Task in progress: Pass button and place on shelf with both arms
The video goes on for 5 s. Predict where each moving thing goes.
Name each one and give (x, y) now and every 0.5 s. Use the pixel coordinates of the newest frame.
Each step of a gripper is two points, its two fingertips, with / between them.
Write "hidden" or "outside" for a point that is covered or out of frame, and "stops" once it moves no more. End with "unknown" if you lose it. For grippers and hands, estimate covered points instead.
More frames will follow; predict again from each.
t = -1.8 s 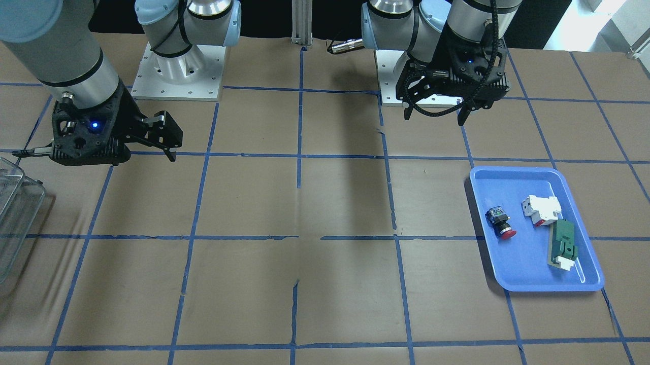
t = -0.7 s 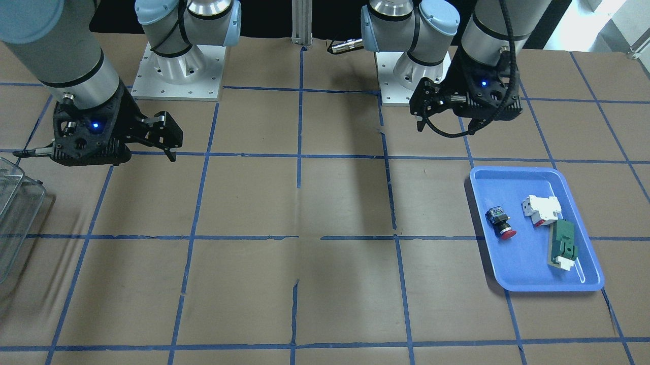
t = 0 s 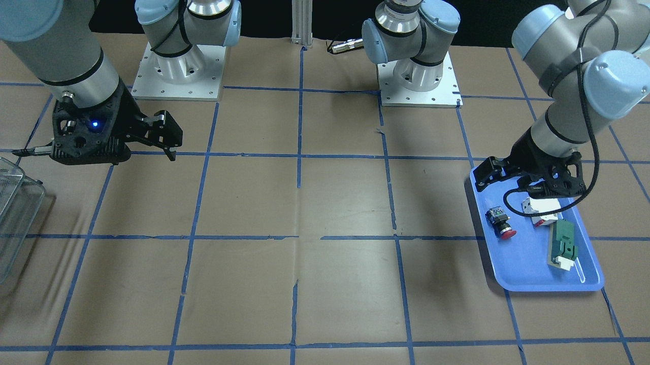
red push button with black body: (501, 222) (501, 222) (501, 222) (501, 222) (501, 222) (501, 222) (502, 223) (503, 224) (496, 225) (462, 226) (383, 218)
robot's left gripper: (516, 186)/(478, 188) (519, 209)/(485, 214) (520, 215)/(489, 222) (515, 213)/(486, 220) (515, 215)/(487, 221) (513, 216)/(489, 221) (509, 216)/(487, 221) (504, 219)/(491, 220) (502, 221)/(488, 221) (469, 225)/(452, 221) (390, 224)/(377, 210)

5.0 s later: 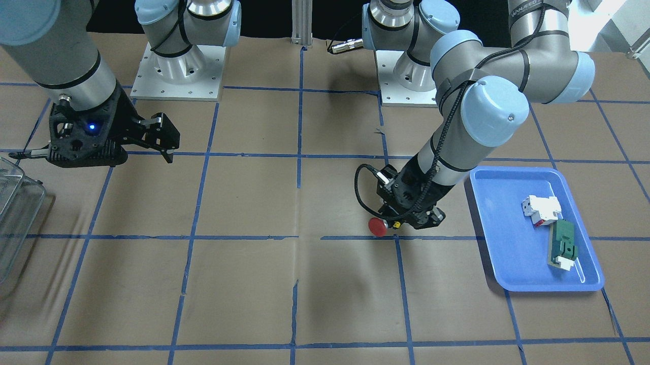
red push button with black body: (387, 220) (317, 190) (297, 178) (286, 170) (277, 163) (277, 156) (278, 150) stops
robot's left gripper: (395, 224)/(381, 211) (322, 203)/(317, 184) (289, 190)/(287, 172) (283, 184)/(282, 166) (281, 177)/(280, 159) (281, 170)/(280, 152) (282, 165)/(281, 147) stops
robot's right gripper: (167, 159)/(115, 162) (148, 162)/(97, 164) (158, 153)/(108, 171) (175, 148)/(132, 180) (200, 152)/(168, 190) (218, 143)/(197, 184) (236, 124)/(227, 165) (255, 107)/(247, 148) (257, 109)/(250, 151) (262, 115)/(255, 156) (272, 120)/(267, 160)

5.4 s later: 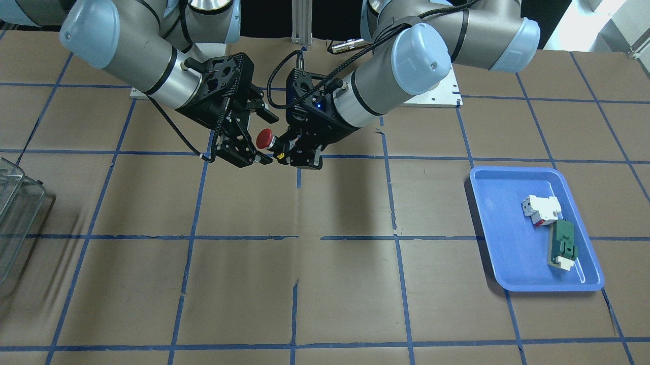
red push button with black body: (277, 145) (276, 143) (276, 142) (220, 156) (138, 179) hidden hidden hidden hidden hidden hidden
robot's left gripper: (279, 160)/(280, 143) (279, 159)/(279, 141) (281, 161)/(281, 138) (287, 164)/(287, 124) (319, 147)/(310, 106) (358, 122)/(329, 86) (399, 105)/(353, 86) (426, 113)/(376, 104) (429, 119)/(379, 111) (435, 126)/(384, 118) (435, 127)/(384, 118)
robot's right gripper: (275, 122)/(268, 162) (277, 133)/(273, 154) (276, 136)/(273, 152) (268, 140)/(265, 156) (154, 172)/(145, 188) outside outside outside outside outside outside

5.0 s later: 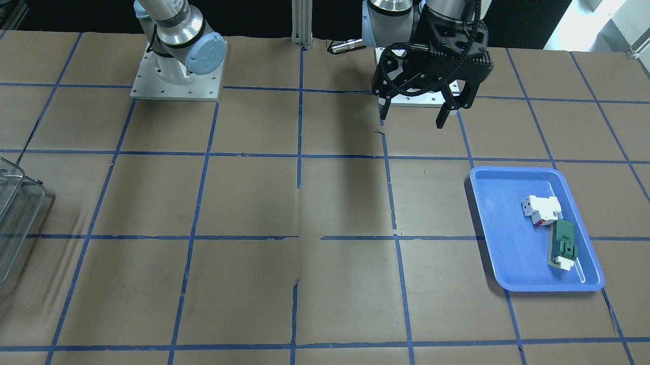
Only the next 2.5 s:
robot's right gripper: outside outside (95, 102)/(39, 128) (161, 100)/(101, 107) (139, 123)/(81, 121) (140, 137)/(86, 131)

